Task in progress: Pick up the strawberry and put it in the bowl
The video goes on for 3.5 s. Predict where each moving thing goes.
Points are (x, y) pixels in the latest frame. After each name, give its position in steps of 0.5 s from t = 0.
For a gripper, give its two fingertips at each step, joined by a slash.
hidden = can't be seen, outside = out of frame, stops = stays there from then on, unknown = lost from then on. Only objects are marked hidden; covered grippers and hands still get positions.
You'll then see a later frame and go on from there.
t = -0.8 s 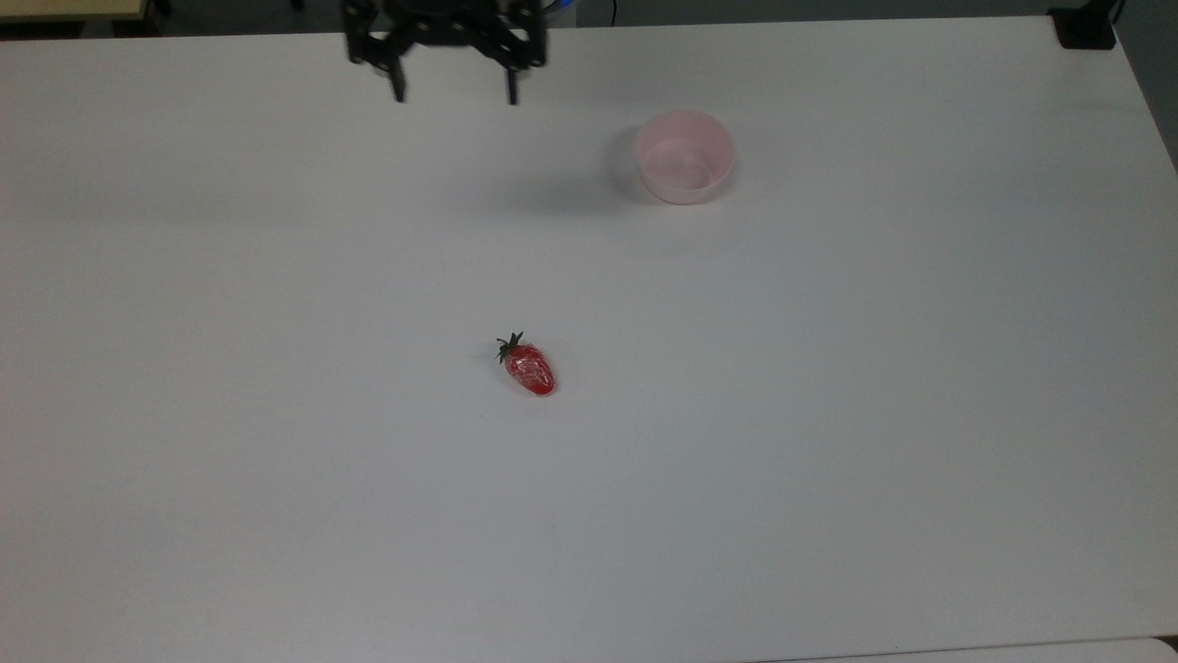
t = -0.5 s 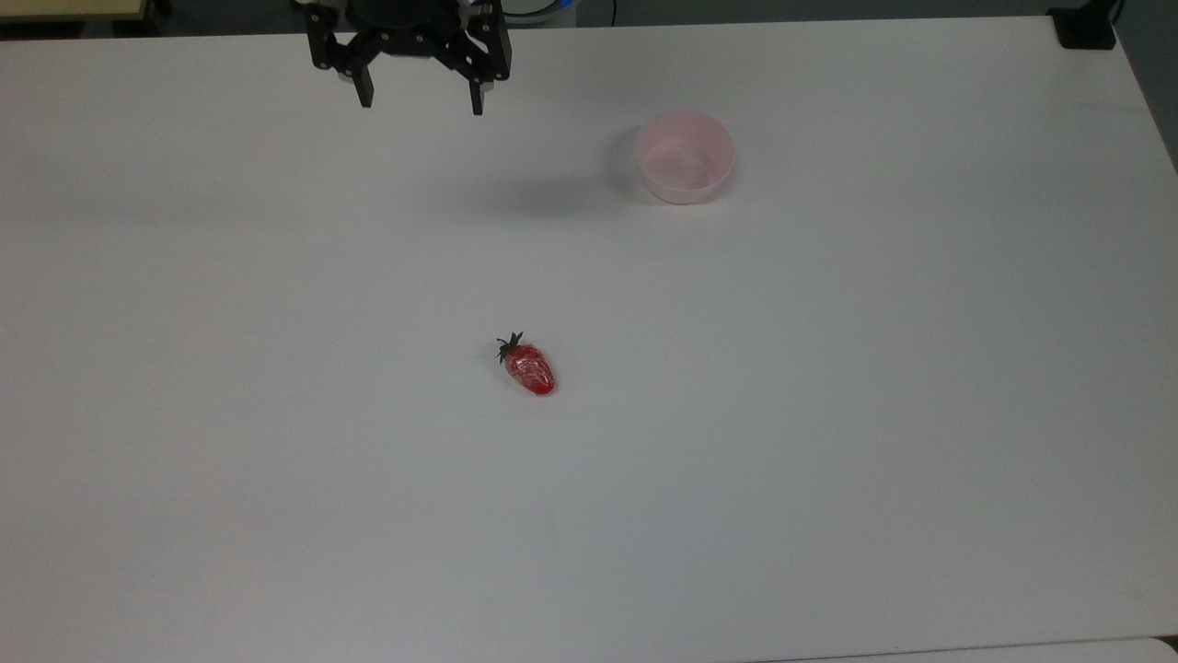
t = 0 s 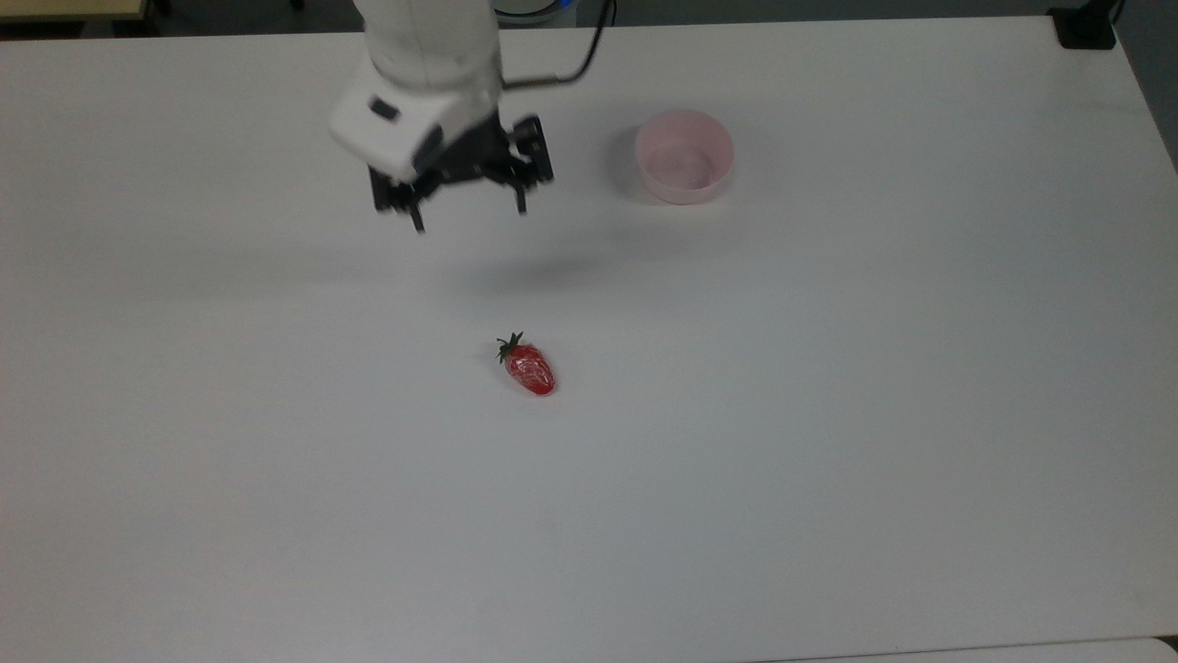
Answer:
red strawberry: (528, 367) (528, 367) (523, 373) (516, 376) (493, 257) (551, 119) (659, 107) (681, 165)
gripper: (427, 217)/(518, 202) (478, 362)/(549, 341) (504, 379)/(558, 359) (511, 379)/(542, 368) (442, 282)/(480, 273) (533, 134)/(567, 121) (648, 111)/(674, 94) (647, 139)/(697, 108)

